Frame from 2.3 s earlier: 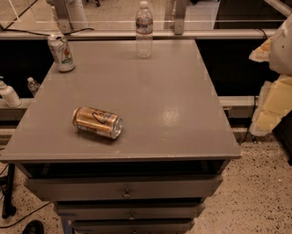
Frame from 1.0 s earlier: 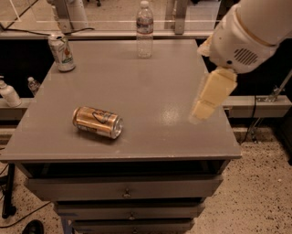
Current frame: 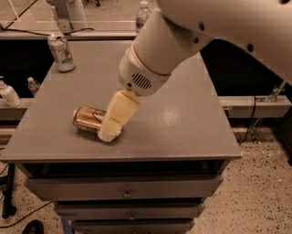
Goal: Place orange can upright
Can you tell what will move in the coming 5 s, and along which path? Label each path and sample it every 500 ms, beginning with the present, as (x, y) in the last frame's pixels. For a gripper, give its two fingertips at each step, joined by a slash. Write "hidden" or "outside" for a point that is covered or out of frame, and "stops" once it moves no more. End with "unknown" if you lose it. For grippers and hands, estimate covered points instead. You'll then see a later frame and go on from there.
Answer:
orange can: (98, 122) (98, 122) (98, 122) (98, 122) (99, 119) (102, 110) (112, 98) (118, 90) (125, 83) (131, 82) (136, 82)
robot gripper: (105, 138)/(130, 75) (87, 141)/(109, 85) (80, 142)/(100, 91) (79, 142)/(96, 98) (83, 133)/(92, 109) (86, 122)/(94, 99) (94, 106)/(103, 84) (99, 94)/(109, 74) (105, 82)/(114, 64) (112, 80)/(119, 61) (118, 80)/(125, 60)

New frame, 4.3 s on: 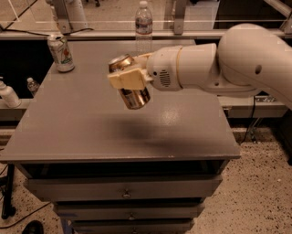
orange can: (129, 82) (134, 82) (140, 80) (159, 83) (175, 91) (180, 100) (183, 105) (186, 109) (187, 111) (188, 113) (188, 114)
robot gripper: (110, 80)/(117, 61) (116, 80)/(123, 61) (123, 80)/(130, 58) (143, 84)/(152, 59) (161, 94)/(172, 68) (167, 102)/(179, 77) (172, 107)/(185, 83) (175, 109)/(189, 87) (175, 115)/(192, 88) (174, 121)/(195, 87) (191, 119)/(217, 73)

